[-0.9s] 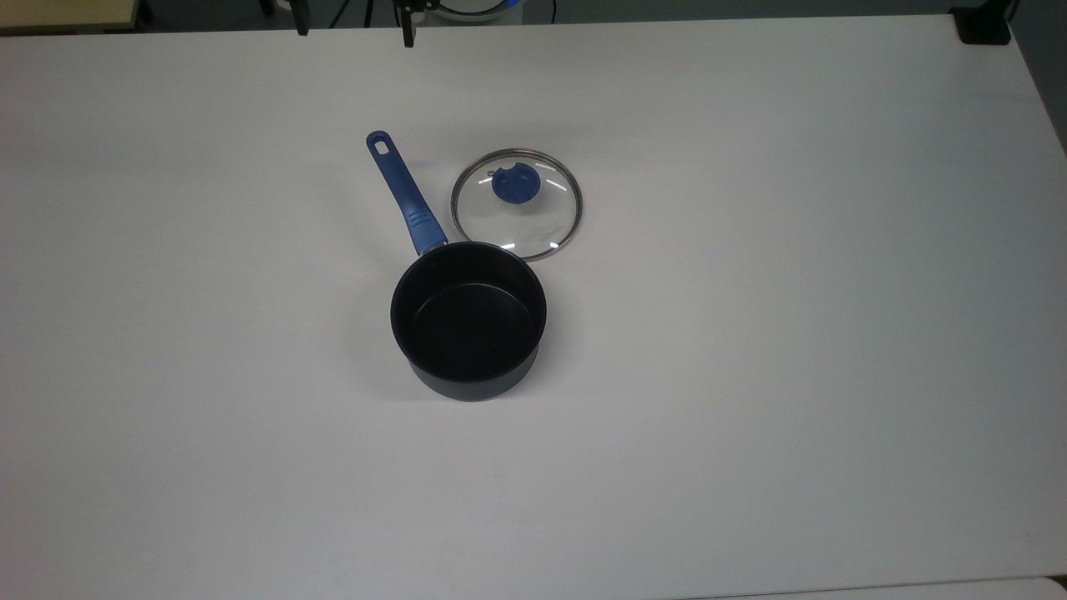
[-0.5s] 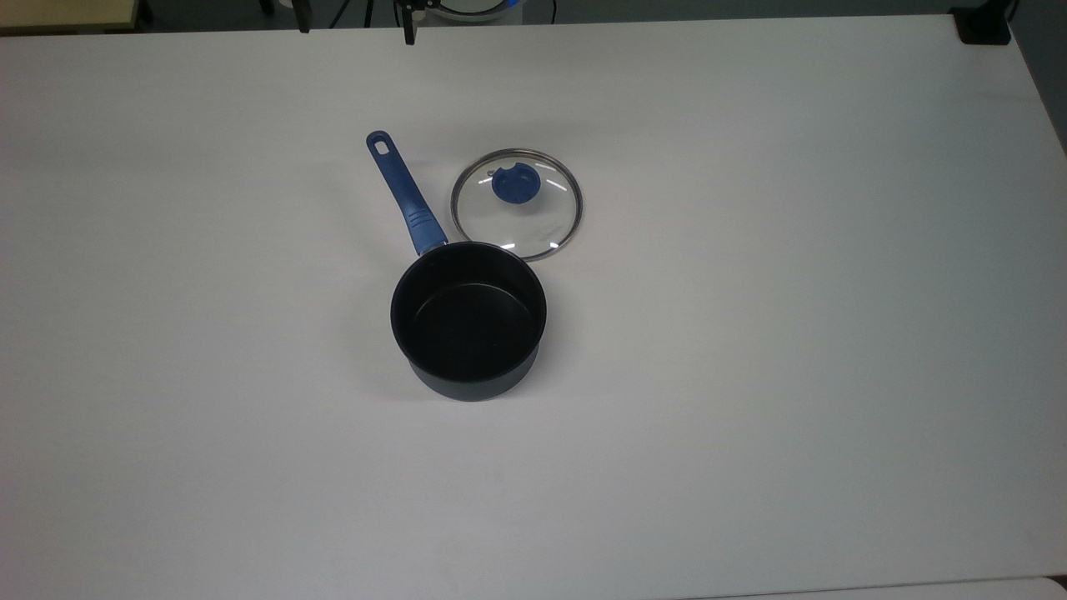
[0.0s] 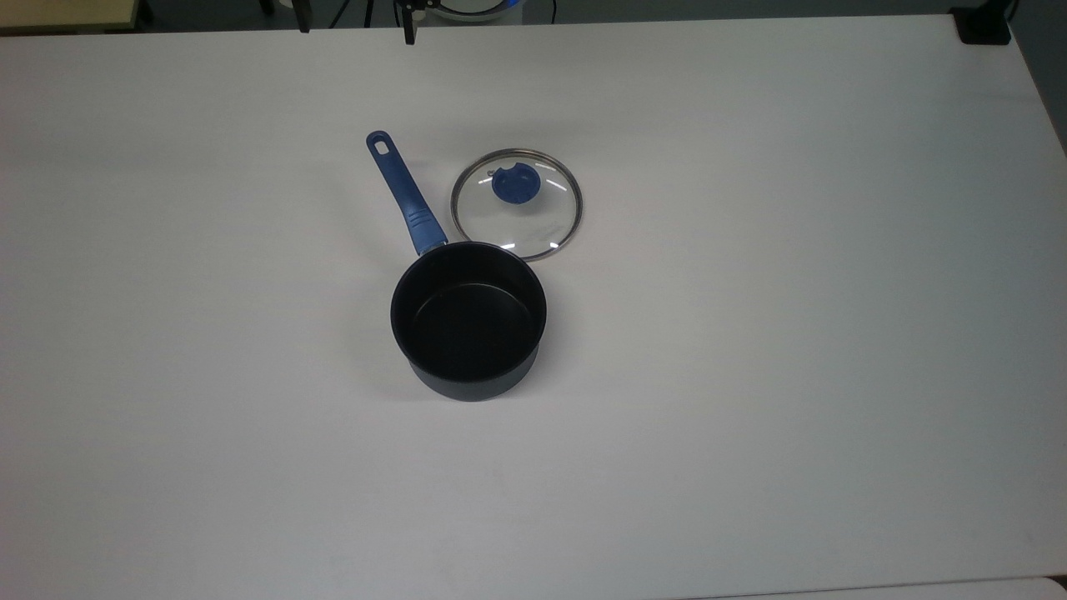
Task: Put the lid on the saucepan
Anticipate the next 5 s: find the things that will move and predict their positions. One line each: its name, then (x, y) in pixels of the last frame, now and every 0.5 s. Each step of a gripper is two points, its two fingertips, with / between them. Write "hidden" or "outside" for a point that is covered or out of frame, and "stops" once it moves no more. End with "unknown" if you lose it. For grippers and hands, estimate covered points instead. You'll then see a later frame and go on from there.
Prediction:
glass lid with blue knob: (517, 203) (517, 203) (517, 203) (517, 203) (517, 203) (517, 203) (517, 203) (518, 202) (513, 184) (502, 163) (469, 209)
gripper: (313, 34)/(406, 42) (345, 31)/(431, 15) (454, 105)/(529, 93) (483, 166)/(553, 154) (500, 192)/(565, 179) (494, 195)/(557, 183) (488, 197)/(550, 186) (493, 197)/(546, 187) (491, 179)/(537, 171) (479, 142)/(532, 137) (425, 165)/(484, 169)

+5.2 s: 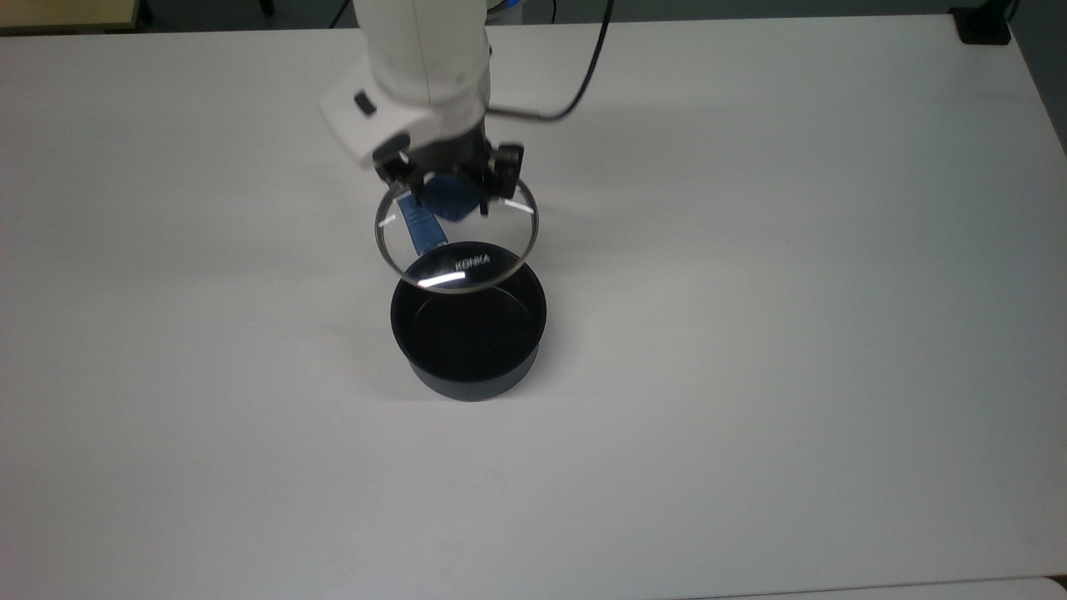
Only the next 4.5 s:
glass lid with blue knob: (457, 230) (472, 271) (477, 290) (477, 301) (473, 307) stops
gripper: (425, 197)/(483, 204) (447, 243)/(499, 262) (457, 265)/(505, 289) (453, 276)/(499, 304) (439, 277)/(494, 316) (419, 256)/(484, 301) (388, 120)/(462, 163) (372, 34)/(456, 64) (344, 26)/(437, 37) (324, 30)/(418, 38)

